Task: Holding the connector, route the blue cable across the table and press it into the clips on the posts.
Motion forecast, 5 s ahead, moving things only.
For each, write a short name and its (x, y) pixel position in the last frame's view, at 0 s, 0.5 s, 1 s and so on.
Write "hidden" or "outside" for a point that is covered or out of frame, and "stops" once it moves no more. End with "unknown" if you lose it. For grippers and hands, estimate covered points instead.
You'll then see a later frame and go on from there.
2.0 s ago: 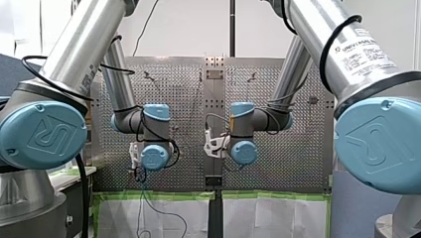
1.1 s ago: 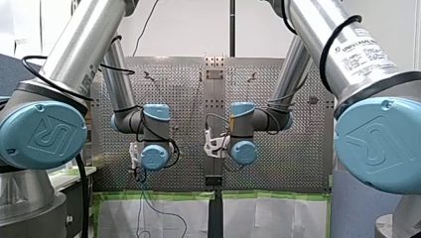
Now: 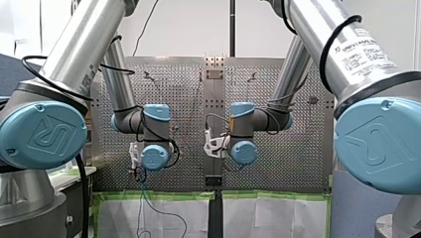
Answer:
blue cable with connector: (163, 201) (163, 201) (163, 201) (163, 201) (162, 201) (159, 200) (159, 196) (157, 185) (156, 175) (152, 165) (151, 160)
robot's left gripper: (171, 144) (171, 144) (171, 144) (171, 144) (171, 142) (171, 141) (172, 137) (163, 125) (151, 113) (147, 95) (146, 87)
robot's right gripper: (225, 142) (225, 142) (225, 142) (225, 142) (221, 146) (215, 160) (212, 150) (204, 120) (201, 108) (194, 100) (191, 90)

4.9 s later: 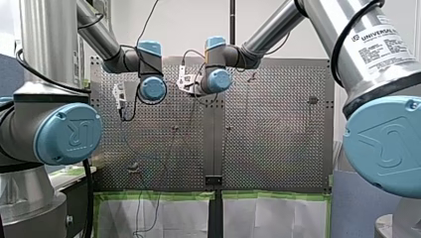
blue cable with connector: (151, 160) (151, 156) (147, 151) (146, 147) stops
robot's left gripper: (146, 90) (142, 81) (136, 76) (134, 68) (134, 74) (134, 74) (130, 74) (135, 81) (131, 83) (128, 81) (133, 80)
robot's right gripper: (191, 92) (187, 84) (183, 80) (181, 75) (180, 74) (182, 79) (183, 78) (187, 78) stops

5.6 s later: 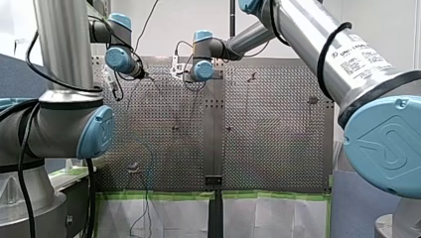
robot's left gripper: (142, 71) (153, 73) (157, 72) (161, 75) (162, 75) (161, 83) (162, 103) (161, 112) (161, 124) (161, 126) (162, 128)
robot's right gripper: (187, 77) (187, 78) (187, 78) (187, 78) (186, 79) (186, 83) (189, 98) (191, 121) (194, 129) (193, 126) (196, 128)

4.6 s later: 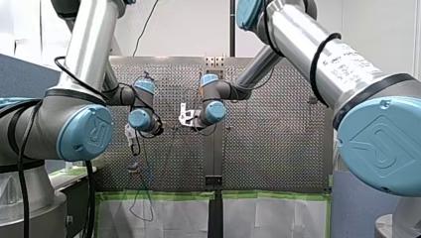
blue cable with connector: (151, 149) (152, 147) (153, 145) (155, 144) (156, 143) (156, 143) stops
robot's left gripper: (161, 128) (162, 128) (161, 129) (161, 127) (163, 126) (163, 126) (159, 131) (162, 133) (169, 128) (186, 113) (189, 120)
robot's right gripper: (194, 127) (197, 130) (200, 131) (204, 131) (209, 129) (212, 128) (216, 130) stops

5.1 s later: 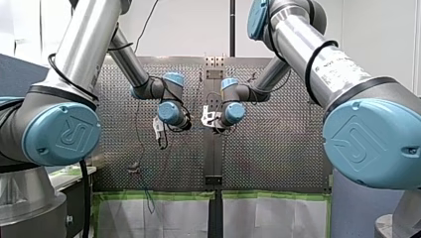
blue cable with connector: (157, 140) (157, 140) (158, 140) (158, 140) (158, 139) (158, 136) (159, 132) (159, 128) stops
robot's left gripper: (189, 122) (190, 126) (191, 132) (191, 130) (191, 125) (190, 117) (188, 99) (186, 76) (186, 68) (189, 78) (188, 78)
robot's right gripper: (215, 129) (216, 129) (216, 129) (216, 129) (216, 119) (216, 103) (221, 93) (220, 72) (221, 74) stops

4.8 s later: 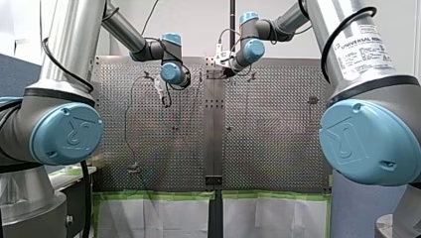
robot's left gripper: (187, 79) (188, 77) (186, 81) (185, 84) (188, 86) (192, 81) (201, 64) (214, 60) (216, 68) (217, 74) (218, 72)
robot's right gripper: (224, 73) (225, 75) (229, 76) (230, 78) (230, 78) (230, 77) (233, 76) stops

